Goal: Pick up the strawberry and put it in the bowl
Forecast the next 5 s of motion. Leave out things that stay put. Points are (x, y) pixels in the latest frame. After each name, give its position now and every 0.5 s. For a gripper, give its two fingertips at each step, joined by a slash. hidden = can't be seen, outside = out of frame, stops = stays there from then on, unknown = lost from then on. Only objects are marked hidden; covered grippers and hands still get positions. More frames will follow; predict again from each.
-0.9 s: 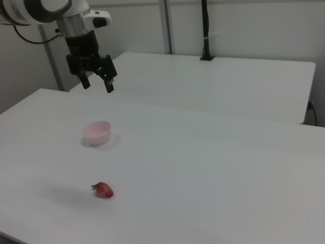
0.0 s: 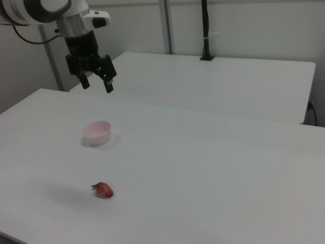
red strawberry: (104, 190) (104, 190) (104, 190) (104, 190) (104, 190) (104, 190) (104, 190) (104, 190) (104, 190) (105, 185) (107, 174)
gripper: (110, 91)/(88, 88) (110, 91)/(88, 88) (110, 91)/(88, 88) (110, 92)/(88, 88) (109, 95)/(88, 92) (112, 98)/(87, 97) (112, 136)/(92, 130) (106, 174)/(103, 160) (104, 188)/(106, 174) (103, 193)/(105, 182) (104, 191)/(105, 185)

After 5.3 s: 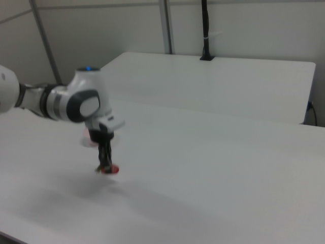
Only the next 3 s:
red strawberry: (108, 169) (105, 150) (102, 131) (99, 120) (97, 125) (95, 131) (93, 134)
gripper: (109, 175)/(109, 169) (104, 123)/(103, 117) (102, 120)/(99, 115) (99, 124)/(96, 120) (99, 128)/(91, 119) (99, 106)/(90, 96) (85, 89)/(74, 80)

